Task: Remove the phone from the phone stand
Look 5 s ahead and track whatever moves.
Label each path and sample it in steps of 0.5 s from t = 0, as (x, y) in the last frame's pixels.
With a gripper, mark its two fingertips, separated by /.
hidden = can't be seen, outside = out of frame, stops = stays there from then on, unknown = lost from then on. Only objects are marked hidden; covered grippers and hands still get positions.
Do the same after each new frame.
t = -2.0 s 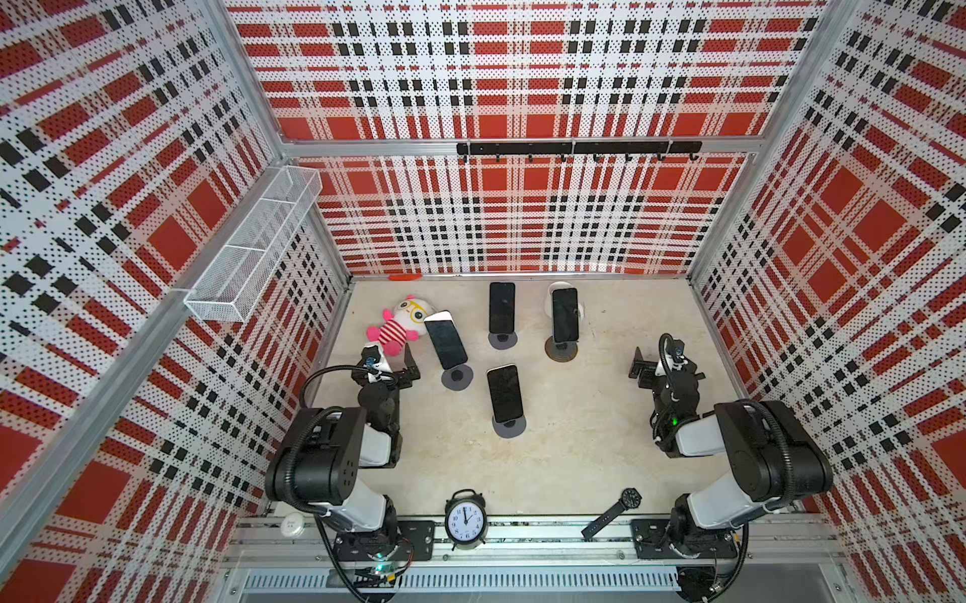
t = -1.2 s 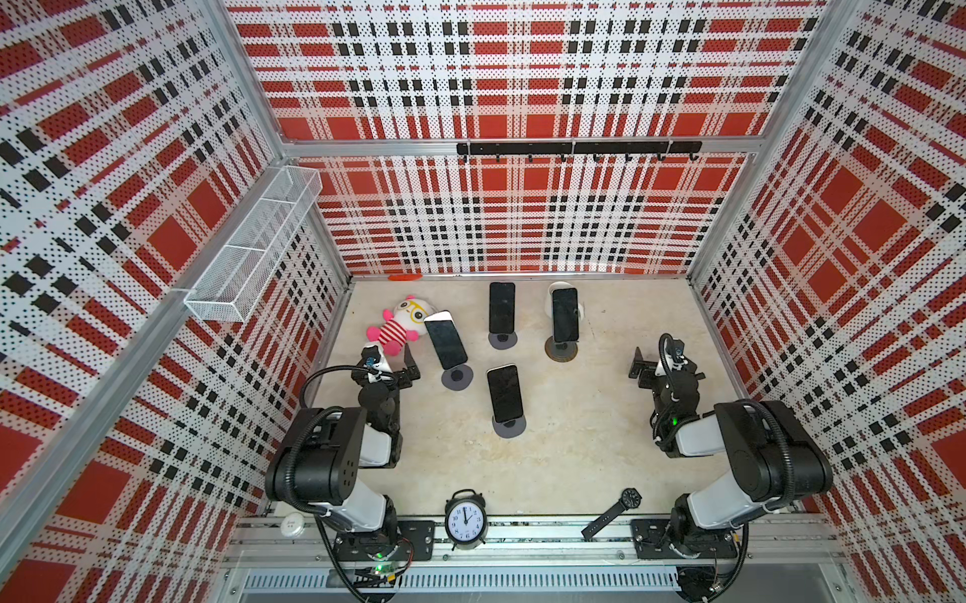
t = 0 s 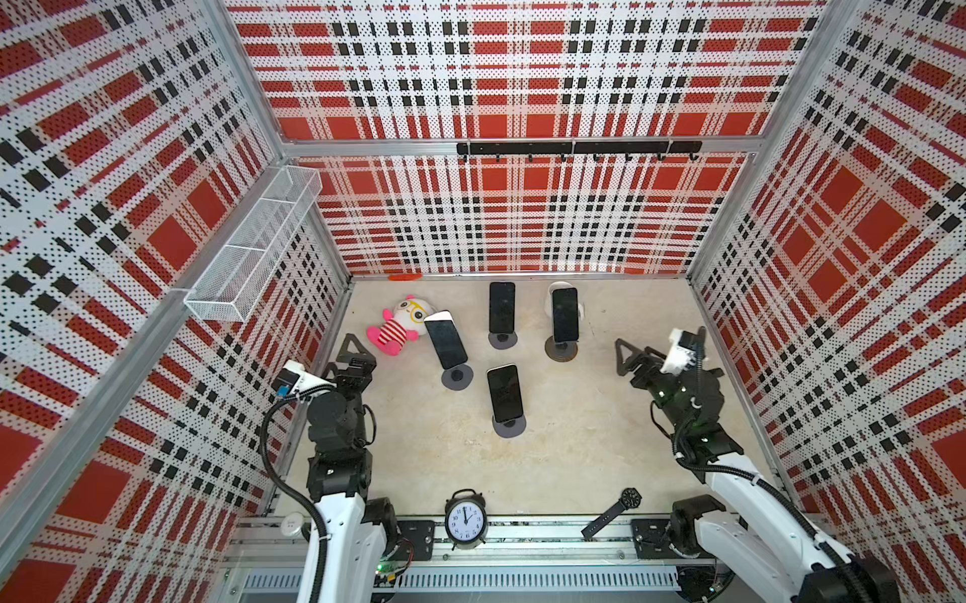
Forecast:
black phone: (506, 393) (506, 393) (506, 393) (506, 393) (506, 393) (506, 393) (506, 393) (506, 391) (510, 379) (541, 353) (587, 353)
robot's left gripper: (335, 363)/(354, 335) (400, 362)/(431, 344) (399, 358)/(435, 341) (396, 359)/(431, 340) (401, 362)/(435, 342) (400, 361)/(432, 341) (402, 360)/(434, 340) (404, 360)/(434, 340) (409, 360)/(440, 341) (429, 358)/(462, 343) (445, 354)/(480, 342)
robot's right gripper: (617, 342)/(644, 350) (512, 384)/(549, 370) (478, 380)/(518, 369) (478, 374)/(519, 365) (482, 375)/(523, 366) (485, 389)/(520, 380) (485, 392)/(515, 383) (486, 391)/(514, 383) (489, 378)/(518, 369) (529, 339)/(560, 335) (568, 350)/(598, 350)

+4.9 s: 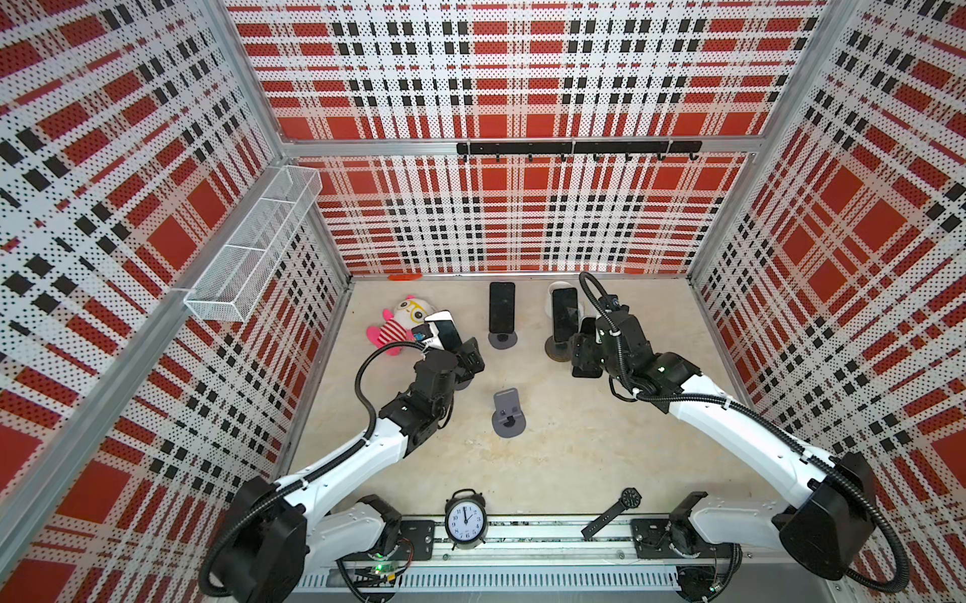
black phone: (587, 347) (586, 378) (587, 412) (590, 433) stops
robot's left gripper: (441, 354)/(475, 341) (466, 344)/(501, 339) (466, 341)/(502, 337) (465, 341)/(501, 337) (463, 344)/(499, 341) (459, 348)/(495, 345) (456, 348)/(492, 345) (452, 344)/(488, 340) (445, 339)/(480, 333) (448, 352)/(483, 348) (441, 354)/(479, 353)
robot's right gripper: (569, 342)/(599, 341) (567, 373)/(596, 374) (567, 411)/(595, 411) (571, 435)/(599, 433) (573, 433)/(601, 430) (573, 432)/(602, 430) (572, 432)/(601, 429) (570, 424)/(604, 421) (560, 365)/(598, 367) (558, 320)/(593, 321) (550, 298)/(584, 297)

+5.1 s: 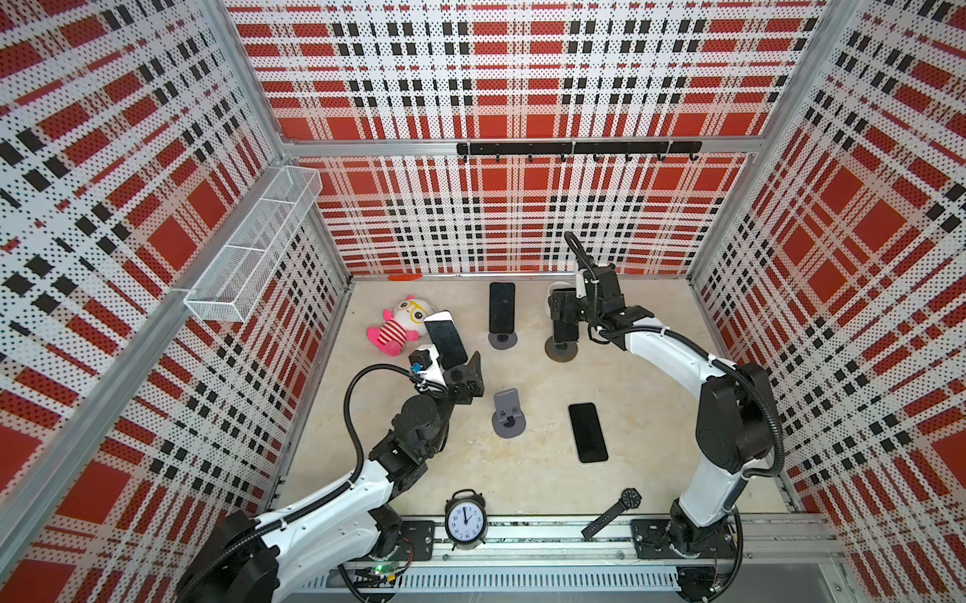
black phone: (565, 315) (565, 315) (565, 315) (565, 315) (565, 315) (566, 314) (571, 313) (580, 307) (569, 329) (557, 351) (554, 369)
robot's right gripper: (550, 299)/(584, 298) (549, 298)/(582, 298) (551, 304)/(583, 305) (552, 308)/(581, 309) (553, 308)/(580, 308) (554, 307)/(580, 308) (556, 306)/(582, 307) (565, 297)/(592, 296) (557, 322)/(584, 318) (539, 349)/(565, 343) (539, 364)/(565, 359)

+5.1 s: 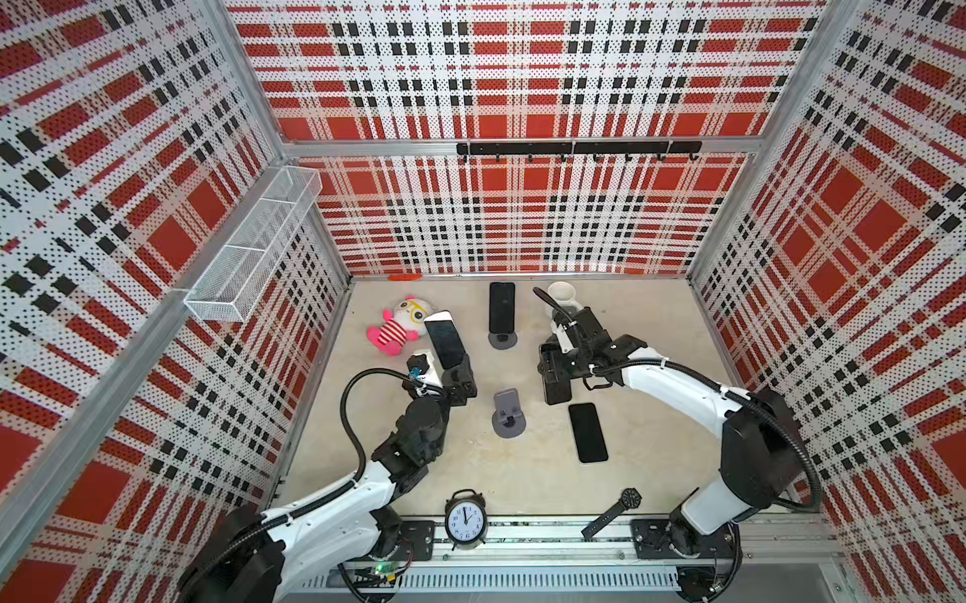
black phone: (554, 374) (549, 390) (547, 396) (548, 398) (545, 396) stops
robot's left gripper: (427, 361)/(467, 356) (423, 361)/(463, 356) (424, 361)/(463, 356) (424, 361)/(464, 356) (426, 361)/(465, 357) (425, 361)/(465, 356) (425, 361)/(464, 356) (414, 357)/(452, 346) (400, 345)/(436, 323) (421, 334)/(458, 316) (424, 333)/(459, 320)
robot's right gripper: (538, 369)/(564, 365) (532, 387)/(557, 382) (530, 395)/(555, 390) (531, 397)/(556, 392) (526, 393)/(552, 388) (524, 392)/(550, 386) (523, 391)/(550, 386) (519, 365)/(554, 359) (548, 331)/(588, 325) (558, 333)/(599, 325) (555, 340)/(595, 332)

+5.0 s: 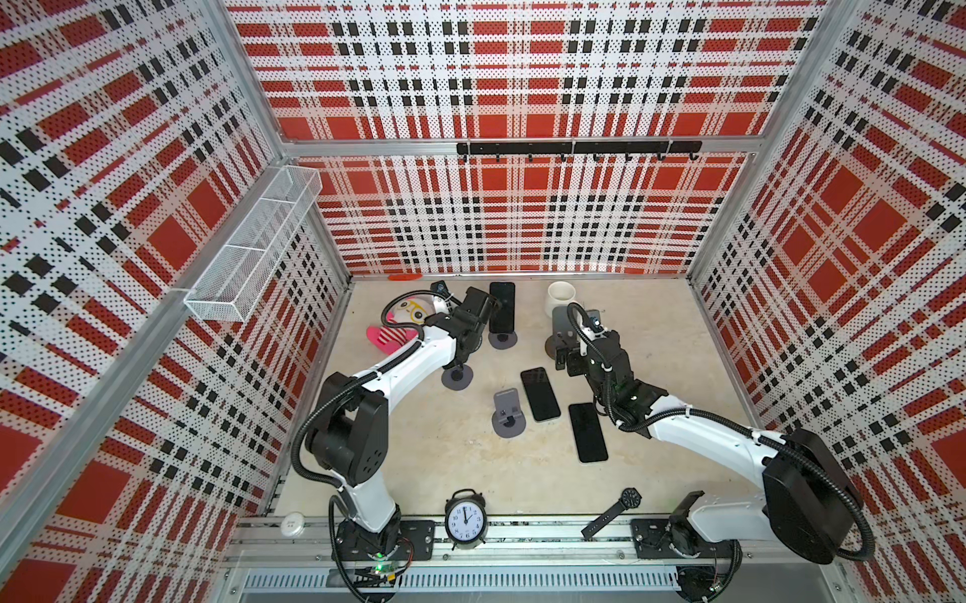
black phone with pale edge: (447, 341) (447, 341) (447, 341) (447, 341) (447, 341) (447, 341) (446, 339) (447, 338) (449, 358) (452, 392) (462, 417)
robot's left gripper: (424, 333)/(459, 319) (418, 335)/(453, 322) (421, 328)/(456, 314) (424, 334)/(458, 320) (426, 334)/(456, 321) (428, 334)/(454, 322) (426, 331)/(452, 319) (428, 327)/(455, 316) (429, 341)/(459, 332) (436, 379)/(466, 374) (447, 403)/(477, 401)

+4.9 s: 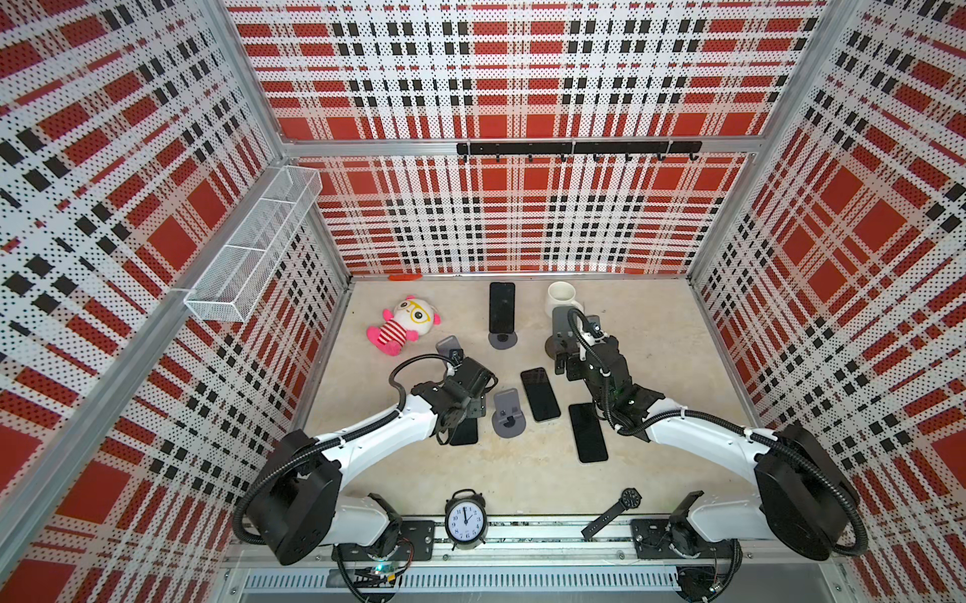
robot's left gripper: (448, 400)/(478, 398) (453, 411)/(481, 409) (452, 415)/(480, 413) (454, 413)/(481, 411) (453, 412)/(482, 409) (452, 412)/(482, 409) (446, 410)/(479, 407) (421, 354)/(456, 343) (415, 358)/(447, 341) (415, 372)/(445, 356) (432, 339)/(461, 327)
robot's right gripper: (556, 344)/(595, 337) (556, 344)/(595, 337) (555, 344)/(594, 337) (555, 344)/(594, 337) (555, 344)/(594, 337) (555, 344)/(594, 337) (554, 345)/(592, 338) (543, 330)/(581, 323) (519, 315)/(556, 314) (501, 305)/(536, 307) (518, 304)/(552, 304)

